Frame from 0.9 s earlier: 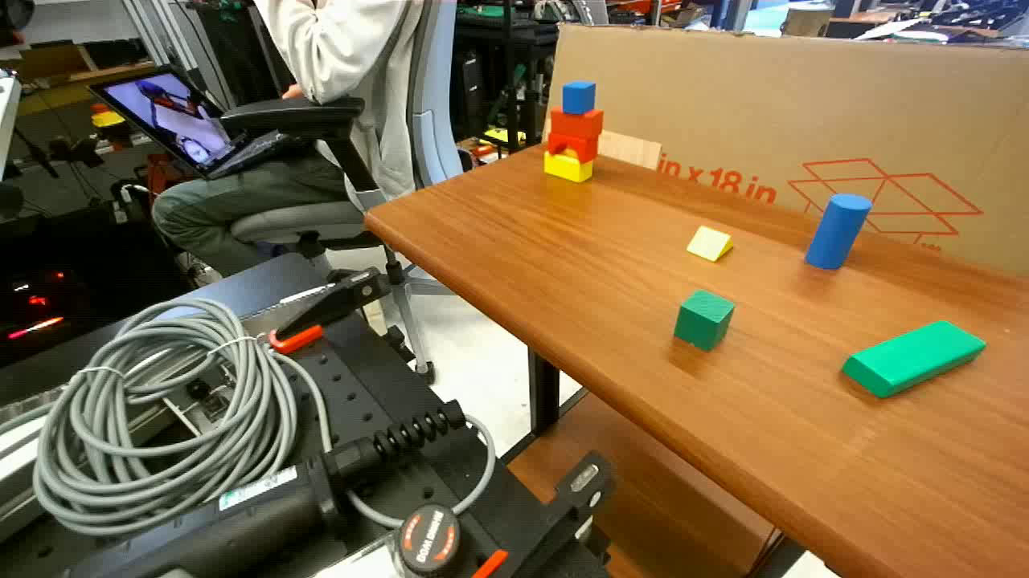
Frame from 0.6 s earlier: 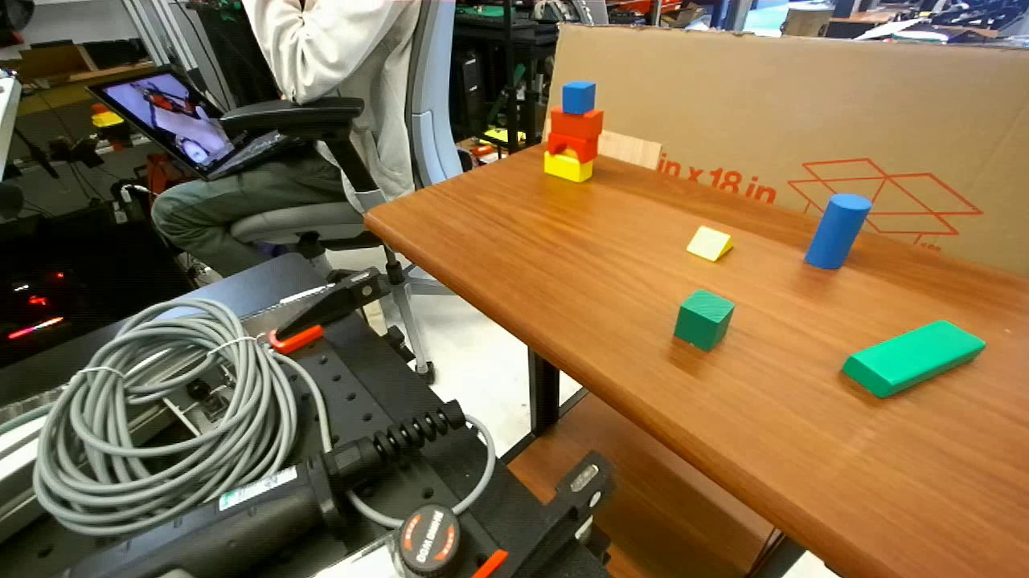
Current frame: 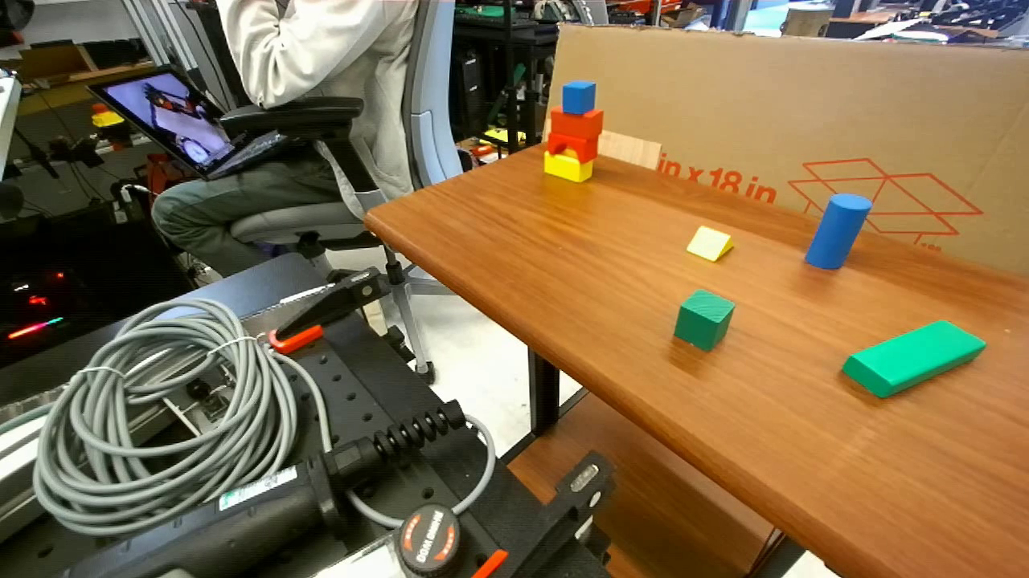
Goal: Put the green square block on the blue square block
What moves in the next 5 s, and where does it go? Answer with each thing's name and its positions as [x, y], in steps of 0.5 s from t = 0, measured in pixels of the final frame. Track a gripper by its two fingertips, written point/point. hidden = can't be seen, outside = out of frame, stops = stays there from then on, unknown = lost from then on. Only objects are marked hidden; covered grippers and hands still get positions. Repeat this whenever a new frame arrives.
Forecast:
green cube block: [704, 320] [704, 320] [704, 320] [704, 320] [704, 320] [697, 315] [686, 308] [683, 163] hidden hidden hidden
black two-finger gripper: outside outside [569, 51]/[704, 108] [638, 150]/[764, 215] [666, 231]/[785, 298] [666, 273]/[760, 326] [662, 295]/[718, 327] [665, 164]/[705, 185] outside outside outside

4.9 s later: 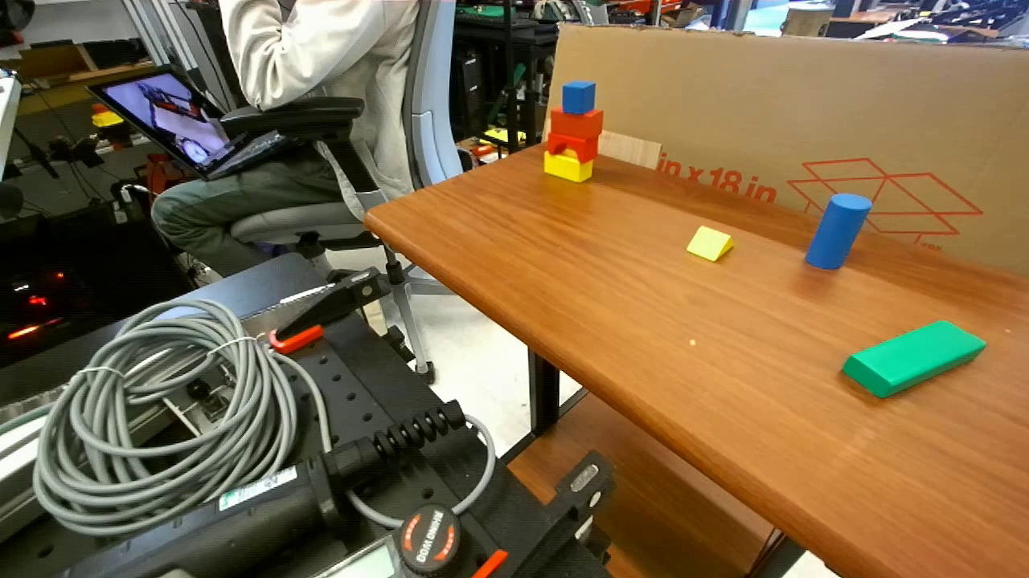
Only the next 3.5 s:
green cube block: hidden [593, 22] [588, 33] [582, 44] [581, 52] [580, 63] [579, 72] [579, 72]
black two-finger gripper: outside [584, 27]/[611, 35] [579, 38]/[605, 46] [573, 49]/[599, 57] [573, 57]/[598, 65] [571, 67]/[597, 75] [568, 75]/[595, 82] outside

